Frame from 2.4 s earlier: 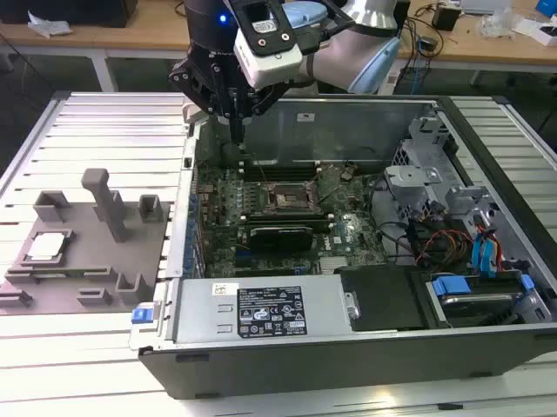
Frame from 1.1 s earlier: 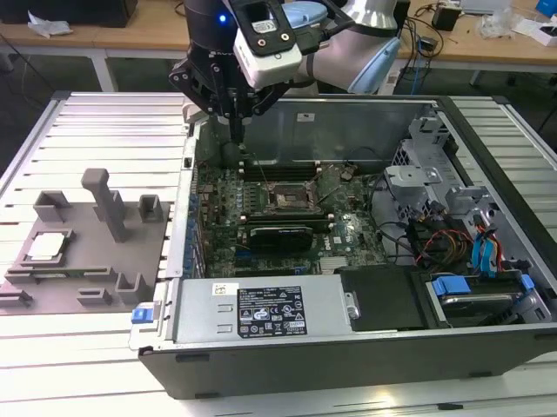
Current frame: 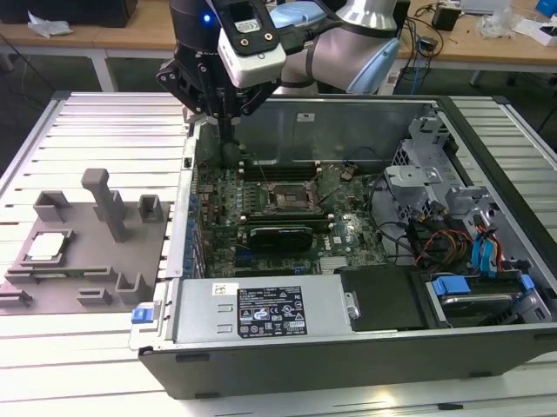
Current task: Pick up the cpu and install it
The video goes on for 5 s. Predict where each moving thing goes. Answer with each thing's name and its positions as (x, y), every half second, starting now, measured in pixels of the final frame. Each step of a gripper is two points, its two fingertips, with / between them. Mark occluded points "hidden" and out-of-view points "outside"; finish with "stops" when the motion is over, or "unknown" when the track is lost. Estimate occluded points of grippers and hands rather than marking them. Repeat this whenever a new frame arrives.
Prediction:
gripper: (230, 142)/(229, 142) (227, 143)/(226, 143) (223, 143)/(223, 143) (221, 143)/(221, 143) (219, 143)/(219, 143) (217, 143)/(217, 143) (214, 143)/(214, 143) (209, 143)/(209, 143) (203, 143)/(202, 143) (194, 143)/(193, 143) (187, 143)/(186, 143)

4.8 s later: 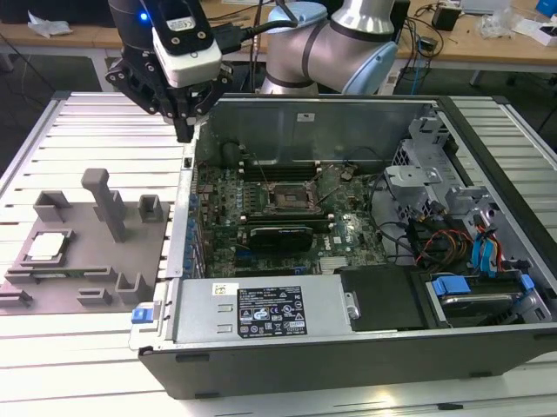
gripper: (190, 143)/(189, 143) (183, 143)/(182, 143) (176, 143)/(176, 143) (167, 143)/(166, 143) (159, 144)/(158, 144) (149, 144)/(149, 144) (141, 144)/(140, 144) (130, 145)/(130, 145) (121, 145)/(120, 145) (109, 145)/(108, 145) (101, 145)/(100, 145)

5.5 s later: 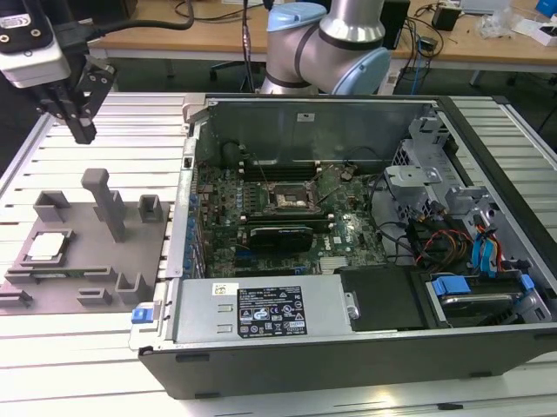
gripper: (93, 145)/(93, 145) (86, 145)/(86, 145) (79, 148)/(79, 148) (68, 154)/(68, 154) (62, 160)/(62, 160) (58, 168)/(57, 168) (53, 176)/(53, 176) (49, 187)/(49, 187) (49, 193)/(48, 193) stops

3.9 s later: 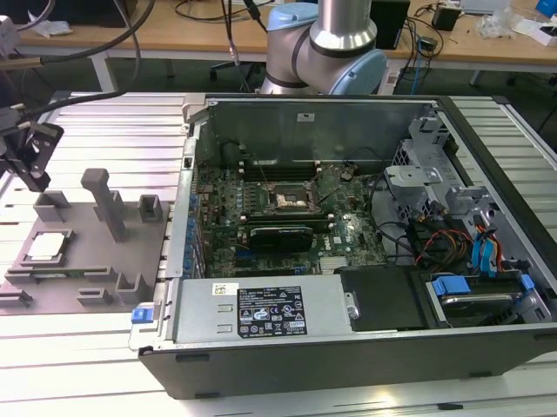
gripper: (49, 192)/(48, 192) (49, 193)/(48, 193) (49, 193)/(48, 193) (49, 193)/(48, 193) (44, 194)/(43, 194) (39, 195)/(38, 195) (38, 199)/(37, 199) (36, 204)/(36, 204) (36, 207)/(36, 207) stops

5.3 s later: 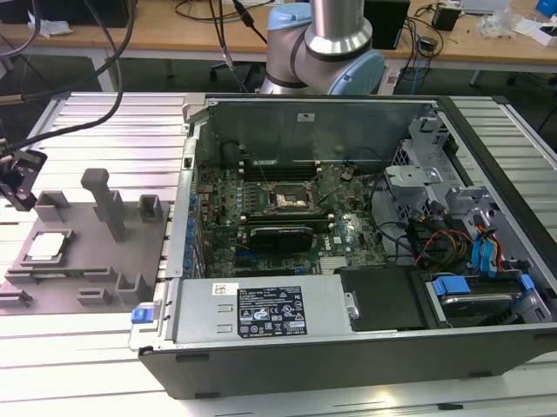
gripper: (35, 211)/(35, 211) (37, 213)/(37, 213) (39, 217)/(39, 217) (41, 222)/(41, 222) (44, 228)/(43, 228) (46, 235)/(45, 235) (47, 240)/(46, 240) (48, 243)/(47, 243) (48, 244)/(47, 244) (48, 244)/(47, 244) (57, 244)/(38, 244)

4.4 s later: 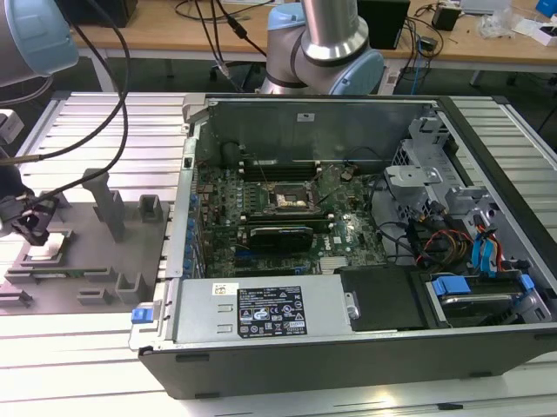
gripper: (48, 244)/(47, 244) (55, 244)/(40, 244) (61, 244)/(33, 243) (65, 243)/(28, 242) (67, 245)/(30, 245) (69, 248)/(33, 248) stops

